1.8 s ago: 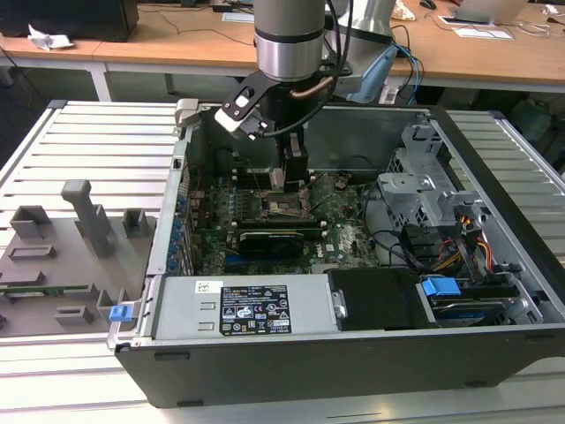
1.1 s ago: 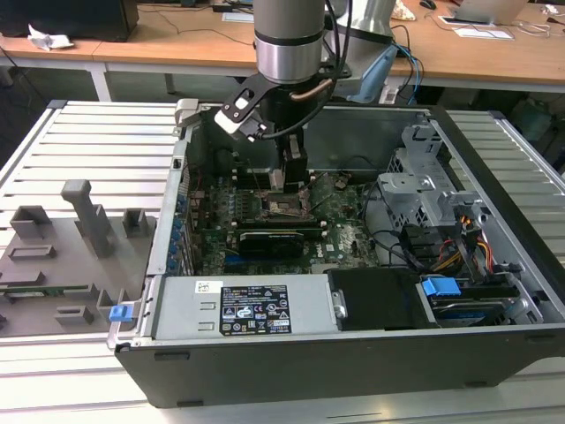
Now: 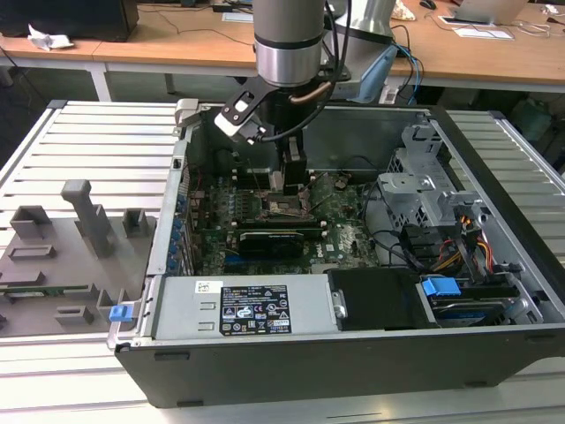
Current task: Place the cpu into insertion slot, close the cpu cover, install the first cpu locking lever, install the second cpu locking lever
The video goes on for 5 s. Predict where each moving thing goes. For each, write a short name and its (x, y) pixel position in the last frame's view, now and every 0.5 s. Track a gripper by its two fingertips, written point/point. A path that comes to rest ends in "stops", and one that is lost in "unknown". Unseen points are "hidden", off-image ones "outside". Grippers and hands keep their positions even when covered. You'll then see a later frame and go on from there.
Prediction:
silver CPU chip: (286, 180) (285, 181) (285, 183) (285, 185) (285, 186) (284, 187) (284, 187) (284, 189) stops
gripper: (291, 195)/(286, 176) (290, 196)/(287, 177) (290, 198)/(287, 178) (289, 199)/(287, 179) (289, 200)/(287, 181) (289, 201)/(286, 182) (289, 202)/(286, 182) (289, 202)/(286, 183) stops

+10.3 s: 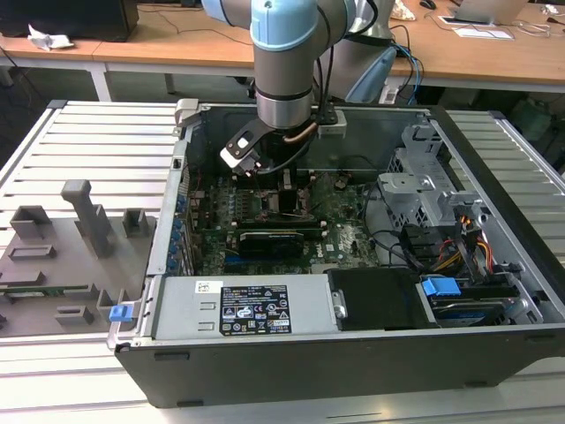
gripper: (287, 217)/(285, 196) (287, 215)/(285, 194) (287, 209)/(286, 199) (286, 203)/(286, 203) (286, 203)/(286, 202) stops

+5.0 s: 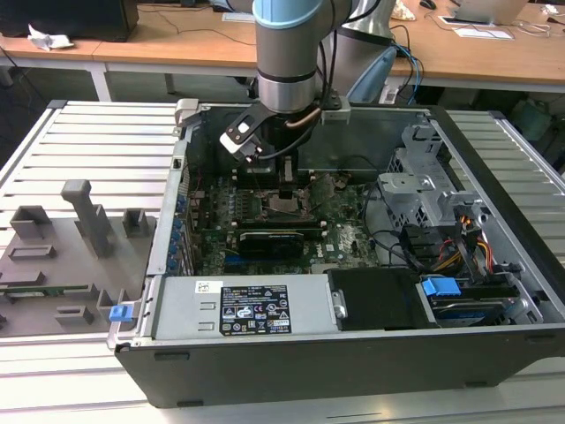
gripper: (286, 199)/(286, 198) (286, 197)/(286, 197) (287, 195)/(287, 195) (287, 192)/(287, 192) (287, 190)/(287, 190) (291, 190)/(291, 189) (294, 189)/(294, 189) (295, 185)/(295, 184) (295, 184)/(295, 183) stops

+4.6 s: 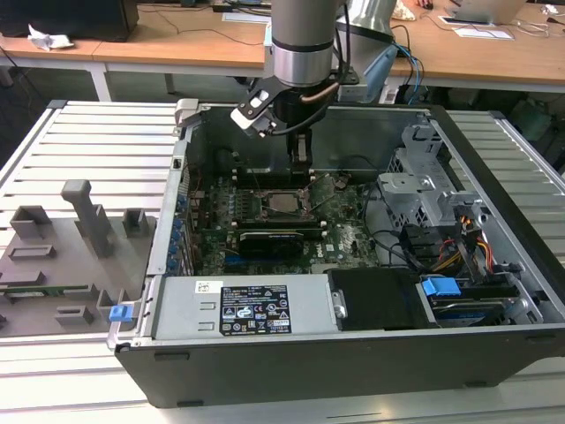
gripper: (297, 183)/(297, 182) (299, 181)/(299, 181) (302, 181)/(302, 181) (305, 181)/(305, 181) (309, 181)/(309, 181) (316, 181)/(316, 181) (320, 181)/(320, 181) (331, 181)/(331, 181) (338, 181)/(338, 181) (341, 181)/(341, 181) (343, 184)/(343, 184)

